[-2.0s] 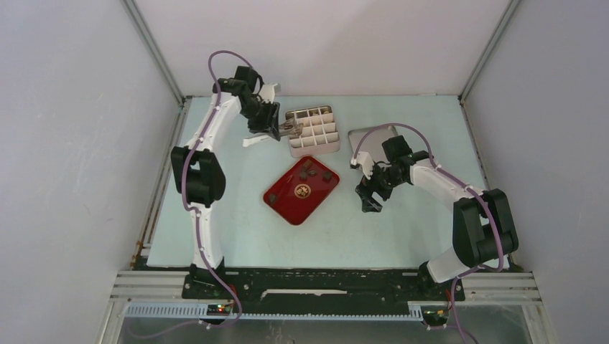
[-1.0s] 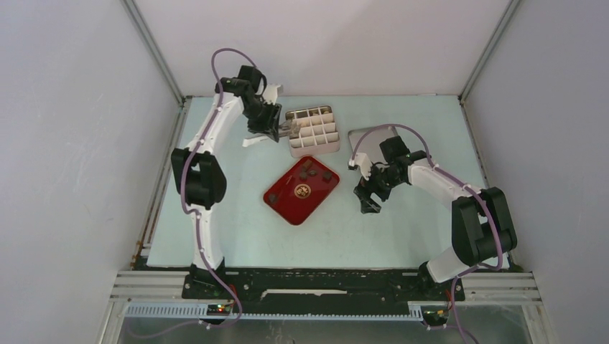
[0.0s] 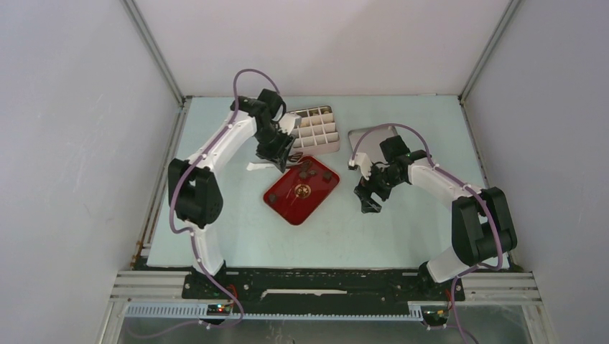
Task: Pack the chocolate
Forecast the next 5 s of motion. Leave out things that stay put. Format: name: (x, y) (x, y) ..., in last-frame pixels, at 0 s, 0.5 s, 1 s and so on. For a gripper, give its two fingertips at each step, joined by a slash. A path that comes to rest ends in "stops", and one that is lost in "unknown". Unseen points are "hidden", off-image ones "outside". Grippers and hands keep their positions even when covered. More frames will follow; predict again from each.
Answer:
white-handled metal tongs: (275, 163) (280, 163) (282, 161) (280, 156) (278, 151) (276, 146) (264, 174) (270, 178) (273, 178) (277, 172) (293, 135)
dark chocolate piece: (303, 175) (302, 177) (302, 177) (302, 177) (302, 177) (302, 177) (302, 177) (302, 177) (302, 177) (306, 169) (320, 123)
robot's left gripper: (275, 167)/(284, 171) (279, 168)/(287, 171) (283, 165)/(288, 167) (280, 141)/(285, 143) (283, 139)/(291, 142) (275, 144)/(283, 148) (262, 175)/(270, 180) (269, 180)/(277, 185) (273, 182)/(280, 185) (278, 177)/(283, 180) (293, 135)/(299, 138)

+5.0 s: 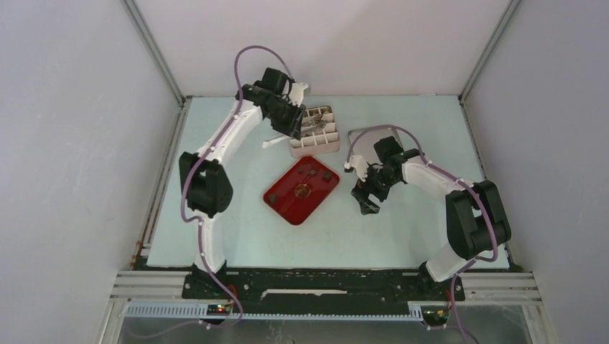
white-handled metal tongs: (294, 132) (296, 136) (292, 141) (287, 166) (298, 179) (298, 172) (298, 161) (303, 149) (308, 140) (306, 140) (294, 148)
dark chocolate piece: (326, 177) (326, 177) (326, 177) (326, 177) (326, 177) (327, 165) (327, 150) (330, 138) (332, 130) (327, 131) (319, 133)
robot's left gripper: (294, 135)/(300, 138) (294, 138)/(302, 141) (291, 141)/(298, 144) (290, 167)/(298, 173) (297, 180)/(306, 185) (298, 186)/(304, 189) (298, 171)/(303, 174) (304, 142)/(310, 145) (307, 141)/(313, 144) (306, 140)/(314, 144) (290, 145)/(298, 150)

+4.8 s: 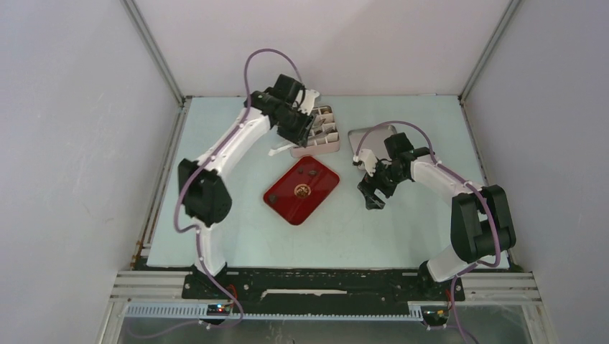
white-handled metal tongs: (299, 141) (283, 164) (270, 184) (257, 204) (261, 196) (271, 180) (279, 171) (280, 172) (279, 167) (279, 159) (280, 160)
robot's left gripper: (297, 140)/(306, 145) (280, 168)/(287, 174) (273, 182)/(279, 188) (257, 208)/(261, 215) (242, 200)/(247, 207) (268, 182)/(274, 188) (280, 173)/(287, 178) (281, 177)/(285, 180) (280, 160)/(284, 163) (278, 157)/(285, 162) (280, 163)/(287, 167)

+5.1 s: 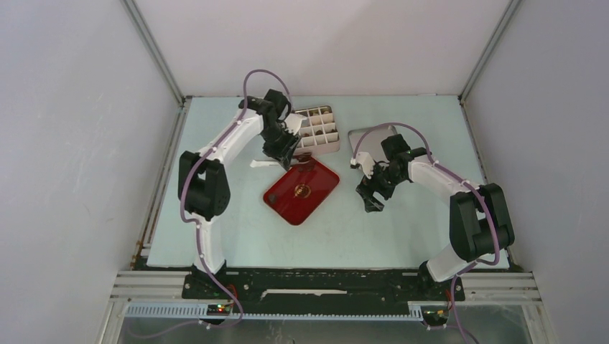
robot's left gripper: (281, 165)/(288, 169) (283, 169)/(287, 172) (282, 168)/(287, 171) (274, 156)/(278, 158) (277, 160)/(284, 165) (278, 164)/(285, 168) (279, 157)/(286, 162) (280, 166)/(288, 171) (280, 167)/(288, 172) (283, 174)/(290, 178) (284, 176)/(289, 178)

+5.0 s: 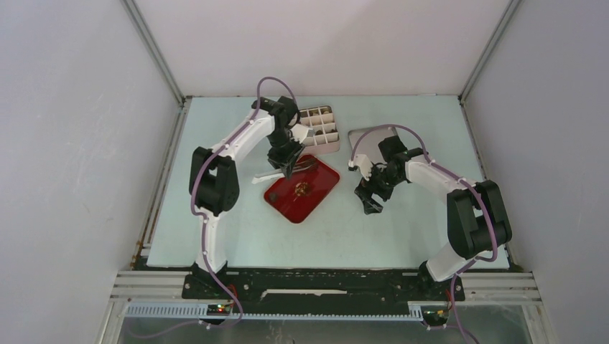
white-handled metal tongs: (284, 172) (284, 168) (280, 166) (281, 169) (283, 170) (281, 172) (277, 173) (276, 171) (274, 160) (273, 151) (271, 151)
dark chocolate piece: (312, 165) (313, 167) (311, 167) (311, 167) (311, 165) (308, 164) (307, 165) (306, 162) (304, 148) (301, 136) (300, 138)
robot's left gripper: (284, 176)/(289, 178) (282, 168)/(286, 170) (279, 168)/(284, 170) (280, 173)/(287, 176) (282, 174)/(289, 177) (280, 174)/(287, 177) (275, 178)/(279, 180) (275, 175)/(279, 178) (269, 160)/(273, 162) (272, 155)/(277, 157) (270, 152)/(277, 155)

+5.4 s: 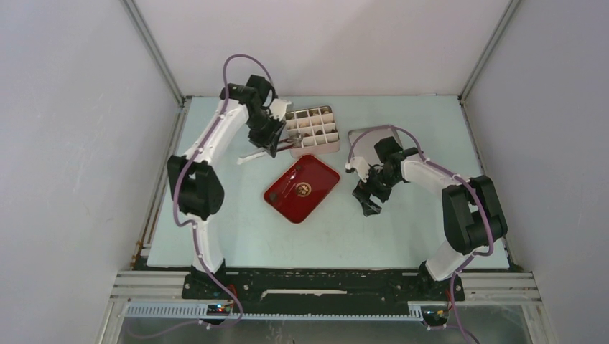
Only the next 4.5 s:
white-handled metal tongs: (269, 150) (269, 164) (270, 176) (270, 177) (270, 178) (275, 162) (281, 163) (289, 172) (296, 178) (303, 177)
dark chocolate piece: (299, 169) (299, 169) (299, 169) (298, 167) (298, 167) (308, 170) (316, 173) (319, 174) (324, 172) (331, 170)
robot's left gripper: (269, 153)/(274, 155) (263, 174)/(269, 177) (269, 179)/(276, 182) (272, 179)/(277, 182) (270, 180)/(276, 183) (276, 165)/(280, 167) (281, 157)/(287, 160) (289, 177)/(295, 181) (296, 180)/(303, 184) (300, 180)/(307, 184)

